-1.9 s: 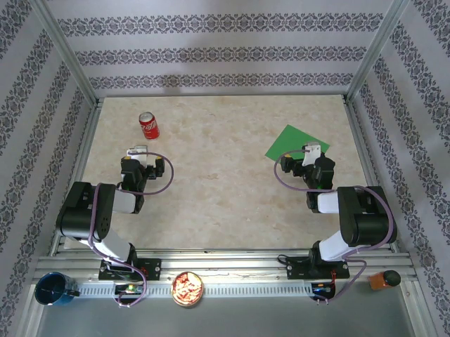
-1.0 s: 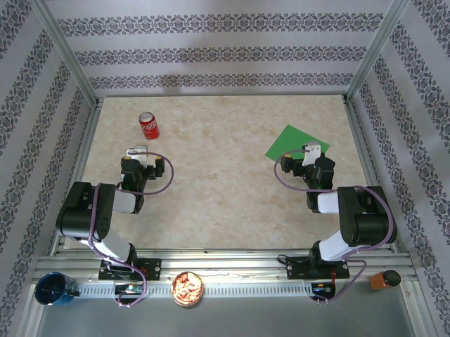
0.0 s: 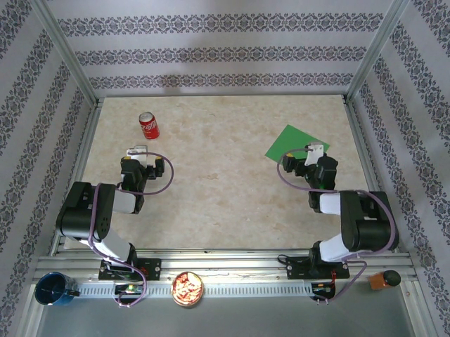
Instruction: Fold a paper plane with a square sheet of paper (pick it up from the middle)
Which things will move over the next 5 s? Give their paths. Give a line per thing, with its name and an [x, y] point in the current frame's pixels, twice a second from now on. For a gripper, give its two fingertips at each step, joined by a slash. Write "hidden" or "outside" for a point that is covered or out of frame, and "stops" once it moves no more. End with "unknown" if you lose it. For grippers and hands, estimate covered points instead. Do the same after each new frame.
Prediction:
green square paper sheet: [297, 151] [297, 151] [297, 151] [297, 151] [274, 165] [250, 176] [231, 184] [216, 190] [217, 190] [217, 190] [213, 192]
robot's left gripper: [133, 157]/[157, 157] [121, 139]/[148, 137] [138, 147]/[159, 141] [144, 160]/[162, 150] [152, 168]/[168, 156] [151, 173]/[168, 161] [150, 176]/[167, 164] [177, 171]/[195, 165] [214, 174]/[233, 175] [206, 183]/[224, 186] [204, 189]/[223, 192]
robot's right gripper: [288, 153]/[311, 152] [310, 131]/[326, 142] [289, 136]/[301, 150] [284, 142]/[300, 156] [262, 159]/[282, 166] [220, 189]/[241, 189] [201, 186]/[221, 193] [236, 170]/[254, 181] [260, 168]/[277, 181] [264, 169]/[281, 182] [263, 171]/[280, 185]

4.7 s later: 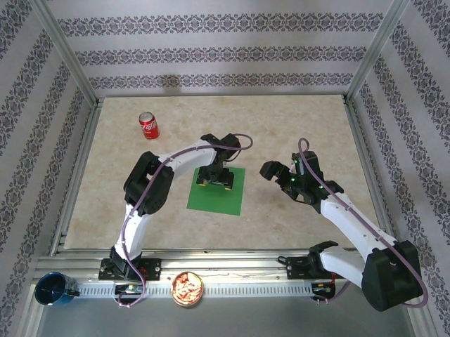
green square paper sheet: [217, 190] [211, 193] [207, 195] [207, 195] [207, 195] [207, 196] [207, 196] [208, 195] [209, 194] [213, 192] [219, 191]
robot's left gripper: [206, 185]/[225, 188] [199, 192]/[218, 195] [196, 187]/[215, 187] [196, 189]/[215, 188] [196, 191]/[216, 191] [198, 192]/[217, 192] [198, 192]/[218, 192] [201, 192]/[216, 192] [206, 191]/[215, 191] [208, 182]/[215, 182] [224, 177]/[230, 174]
robot's right gripper: [263, 171]/[280, 184] [262, 172]/[279, 185] [249, 174]/[267, 186] [245, 176]/[263, 186] [245, 176]/[263, 187] [244, 177]/[263, 187] [244, 176]/[263, 187] [245, 176]/[263, 187] [250, 172]/[268, 184] [254, 172]/[272, 185] [260, 165]/[275, 178]

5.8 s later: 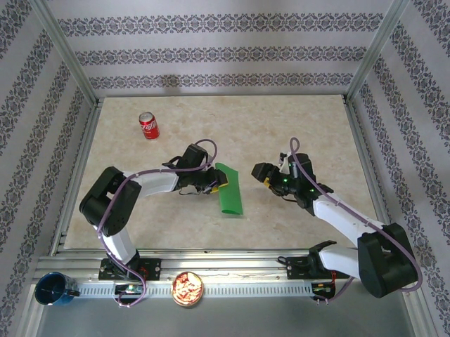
green square paper sheet: [229, 189] [225, 191] [226, 194] [226, 195] [224, 194] [222, 194] [219, 195] stops
robot's left gripper: [221, 187]/[227, 183] [216, 188]/[222, 185] [217, 192]/[223, 189] [215, 193]/[222, 190] [214, 192]/[221, 189] [209, 189]/[218, 186] [205, 191]/[214, 188] [202, 191]/[211, 189] stops
robot's right gripper: [252, 171]/[262, 180] [251, 176]/[256, 180] [250, 177]/[256, 181] [247, 177]/[253, 181] [244, 176]/[251, 181] [243, 176]/[249, 181] [239, 181]/[245, 185] [232, 186]/[237, 189] [230, 189]/[230, 189] [231, 188]/[231, 188] [223, 191]/[224, 191]

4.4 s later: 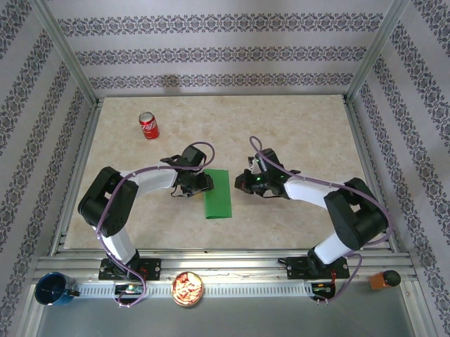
robot's right gripper: [234, 186]/[234, 186] [224, 191]/[225, 191] [223, 195]/[224, 195] [225, 195]/[225, 195] [225, 194]/[227, 195] [248, 179]/[251, 182] [248, 180]/[251, 183] [247, 182]/[251, 184] [247, 183]/[250, 185] stops

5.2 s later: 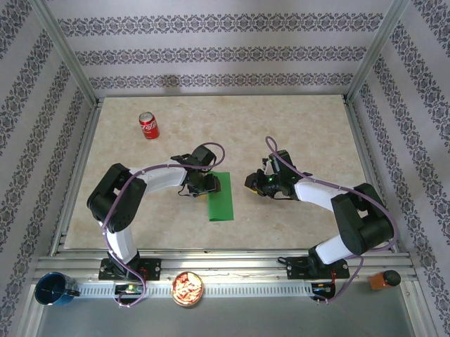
robot's right gripper: [244, 185]/[248, 187] [241, 185]/[243, 187] [238, 185]/[240, 187] [236, 186]/[238, 188] [236, 186]/[238, 188] [236, 186]/[239, 187] [236, 186]/[239, 187] [234, 189]/[234, 189] [233, 189]/[234, 189] [234, 189]/[234, 189] [229, 191]/[229, 191]

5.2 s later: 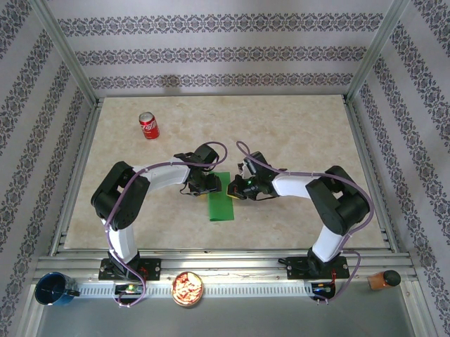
green square paper sheet: [220, 196] [220, 196] [223, 193] [226, 190] [229, 189] [232, 187] stops
robot's left gripper: [206, 194]/[217, 192] [206, 193]/[217, 191] [205, 191]/[217, 188] [208, 179]/[213, 176] [223, 180]/[223, 180] [225, 182]/[225, 182] [228, 182]/[228, 182] [224, 188]/[224, 188] [226, 185]/[226, 185] [223, 198]/[223, 197] [226, 194]/[226, 194]
robot's right gripper: [227, 193]/[228, 193] [225, 195]/[226, 195] [228, 193]/[229, 193] [237, 186]/[238, 186] stops

